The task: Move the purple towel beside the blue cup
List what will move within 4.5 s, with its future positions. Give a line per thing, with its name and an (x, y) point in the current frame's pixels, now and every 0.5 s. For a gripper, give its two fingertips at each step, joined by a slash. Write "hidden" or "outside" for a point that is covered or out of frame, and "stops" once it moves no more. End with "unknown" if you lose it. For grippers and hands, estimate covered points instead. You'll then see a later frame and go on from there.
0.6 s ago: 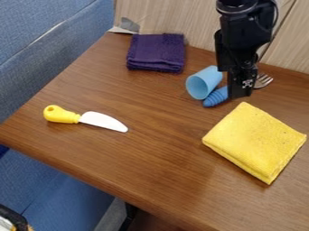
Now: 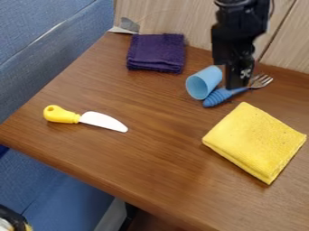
purple towel: (156, 53) (156, 53) (156, 53) (156, 53) (156, 53) (151, 60) (149, 73) (152, 89) stops
black robot gripper: (220, 64)/(236, 88) (199, 42)/(216, 62) (179, 20)/(197, 36) (159, 29)/(176, 45) (147, 37)/(165, 53) (139, 50)/(158, 64) (134, 65)/(156, 79) (134, 83)/(159, 100) (139, 84)/(162, 104) (147, 69)/(171, 89)

